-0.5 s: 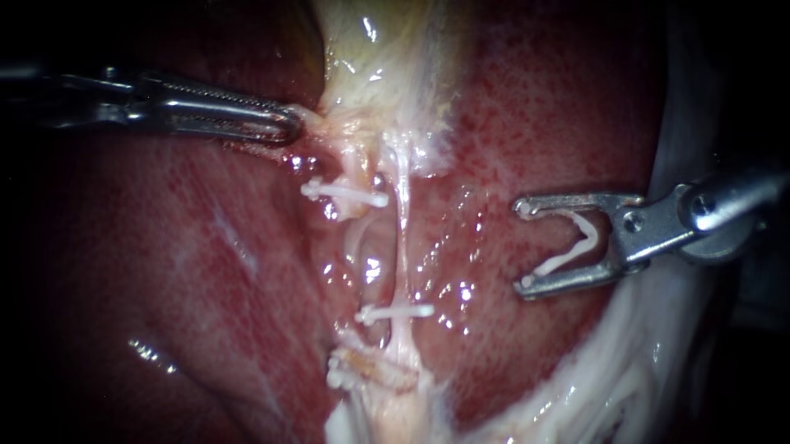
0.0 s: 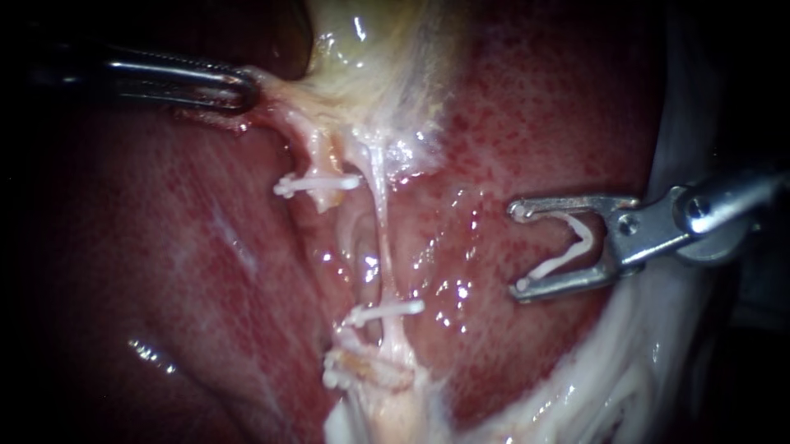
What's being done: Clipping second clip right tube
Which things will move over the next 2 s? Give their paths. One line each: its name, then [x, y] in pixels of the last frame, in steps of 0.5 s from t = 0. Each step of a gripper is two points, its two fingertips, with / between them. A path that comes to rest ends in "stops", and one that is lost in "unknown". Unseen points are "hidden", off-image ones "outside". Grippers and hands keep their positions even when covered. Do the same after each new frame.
white surgical clip: [562, 245] [494, 257] [427, 268] [391, 282] [383, 295]
right gripper: [509, 210]/[511, 292] [444, 228]/[446, 299] [379, 246]/[380, 307] [341, 264]/[347, 320] [335, 290]/[340, 322]

